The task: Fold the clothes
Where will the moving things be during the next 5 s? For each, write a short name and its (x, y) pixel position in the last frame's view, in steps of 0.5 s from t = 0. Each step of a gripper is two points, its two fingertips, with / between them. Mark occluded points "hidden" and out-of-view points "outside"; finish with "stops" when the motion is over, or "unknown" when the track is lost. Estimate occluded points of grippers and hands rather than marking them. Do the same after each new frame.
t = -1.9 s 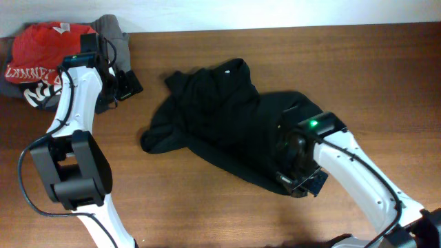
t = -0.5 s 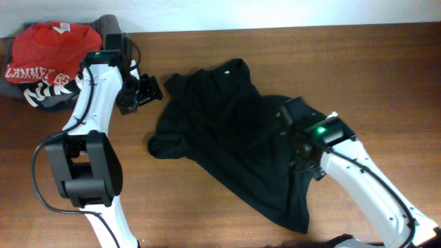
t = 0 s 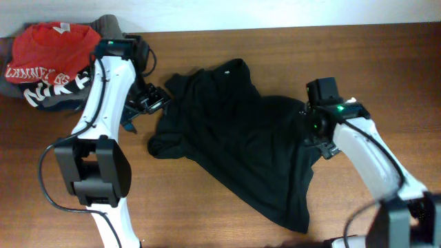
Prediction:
robot's left gripper: (137, 133)/(164, 114) (158, 139)/(183, 119) (166, 146)/(183, 131) (174, 146)/(181, 141) (170, 146)/(170, 146) (152, 159)/(152, 159) (128, 160)/(158, 152) (159, 108)/(187, 95) (167, 105)/(195, 92) (176, 102)/(195, 93) (165, 93)/(175, 89)
robot's right gripper: (306, 121)/(326, 147) (297, 133)/(317, 156) stops

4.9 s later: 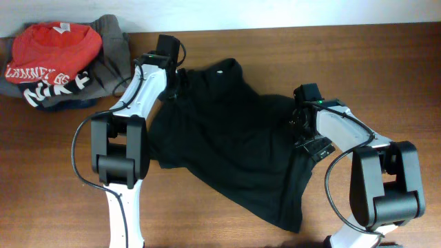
black T-shirt: (233, 138) (226, 136) (224, 135) (224, 135) (224, 135) (224, 135) (224, 135) (224, 135) (226, 131) (226, 127) (225, 127)
robot's left gripper: (174, 93)/(181, 90) (135, 98)/(154, 88) (138, 70)/(168, 58) (172, 59)/(201, 50) (173, 64)/(202, 58) (176, 71)/(204, 66) (178, 79)/(205, 73) (190, 73)/(193, 73) (195, 46)/(195, 46) (205, 24)/(205, 23) (166, 35)/(193, 28)
robot's right gripper: (297, 133)/(317, 156) (298, 131)/(317, 155) (294, 117)/(318, 136) (294, 118)/(318, 136) (296, 100)/(324, 117) (293, 106)/(321, 121) (292, 106)/(321, 122) (292, 109)/(320, 124) (293, 108)/(321, 123) (293, 108)/(321, 123) (289, 112)/(316, 126)

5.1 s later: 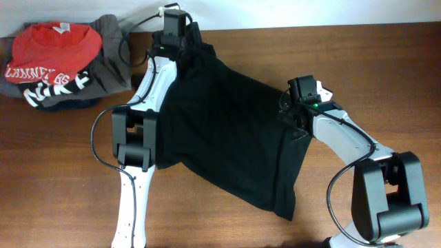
black T-shirt: (225, 127) (226, 127) (228, 126) (233, 124) (240, 123) (250, 123) stops
robot's left gripper: (166, 35)/(193, 28) (162, 43)/(191, 37) (161, 47)/(191, 42) (161, 51)/(191, 46) (161, 54)/(190, 49) (160, 57)/(190, 54) (136, 73)/(167, 74) (143, 67)/(172, 73) (159, 79)/(181, 85) (175, 75)/(176, 75) (175, 49)/(181, 50)
robot's right gripper: (289, 111)/(316, 126) (306, 110)/(315, 115) (308, 114)/(310, 115) (316, 113)/(316, 113) (345, 109)/(345, 109) (372, 79)/(382, 85) (302, 89)/(332, 99) (265, 111)/(293, 114) (262, 116)/(288, 121) stops

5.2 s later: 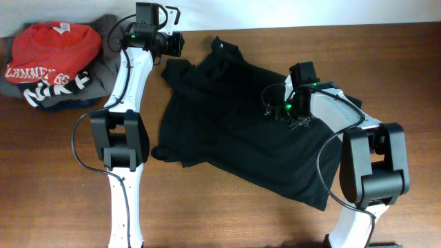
black T-shirt: (252, 123) (252, 123) (252, 123) (252, 123) (252, 123) (252, 123) (252, 123) (249, 122) (244, 122) (240, 122) (240, 122)
robot's left gripper: (172, 41)/(183, 43) (144, 63)/(169, 62) (139, 89)/(166, 86) (155, 101)/(180, 104) (154, 110)/(175, 112) (155, 113)/(176, 115) (161, 112)/(172, 114) (164, 113)/(164, 113) (140, 122)/(140, 122) (133, 127)/(133, 127) (119, 102)/(147, 99)
robot's right gripper: (263, 116)/(290, 121) (263, 116)/(290, 121) (263, 116)/(290, 121) (263, 116)/(290, 121) (263, 116)/(290, 121) (263, 116)/(290, 121) (263, 116)/(290, 121) (263, 116)/(290, 121) (263, 116)/(290, 121) (263, 116)/(290, 121) (266, 124)/(293, 130)

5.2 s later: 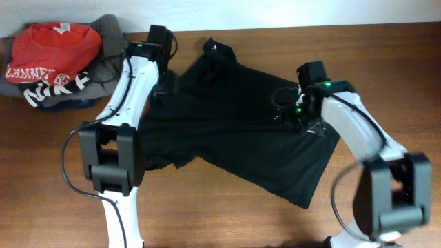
black T-shirt: (240, 122) (240, 122) (240, 122) (240, 122) (240, 123) (243, 126) (246, 129) (250, 130) stops
robot's left gripper: (140, 90)/(167, 90) (173, 79)/(197, 83) (174, 76)/(199, 80) (174, 76)/(200, 80) (173, 76)/(202, 81) (173, 76)/(202, 81) (173, 76)/(202, 81) (174, 74)/(203, 79) (174, 73)/(203, 79) (145, 80)/(180, 80) (138, 134)/(174, 125)
robot's right gripper: (276, 124)/(306, 131) (286, 151)/(297, 155) (287, 159)/(287, 159) (290, 176)/(290, 176) (298, 191)/(298, 191) (298, 194)/(298, 194) (313, 197)/(314, 198) (321, 197)/(322, 197) (326, 166)/(351, 190) (325, 159)/(351, 183) (327, 165)/(354, 192)

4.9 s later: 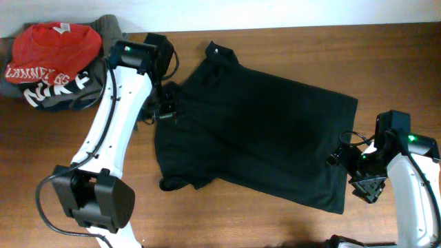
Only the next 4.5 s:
black T-shirt: (252, 130) (252, 130) (252, 130) (252, 130) (252, 130) (253, 131) (255, 133) (260, 127) (265, 121) (266, 119)
robot's left gripper: (137, 129)/(173, 120) (149, 174)/(180, 160) (157, 191)/(185, 175) (162, 188)/(185, 177) (163, 188)/(185, 176) (164, 187)/(184, 177) (173, 181)/(173, 180) (171, 149)/(172, 149) (170, 114)/(170, 114) (171, 103)/(172, 102)
robot's right gripper: (327, 165)/(353, 191) (328, 167)/(355, 193) (334, 175)/(360, 204) (326, 194)/(348, 224) (317, 194)/(336, 224) (325, 207)/(327, 209) (327, 211)/(327, 211) (331, 202)/(331, 203) (332, 194)/(333, 194) (332, 186)/(332, 186)

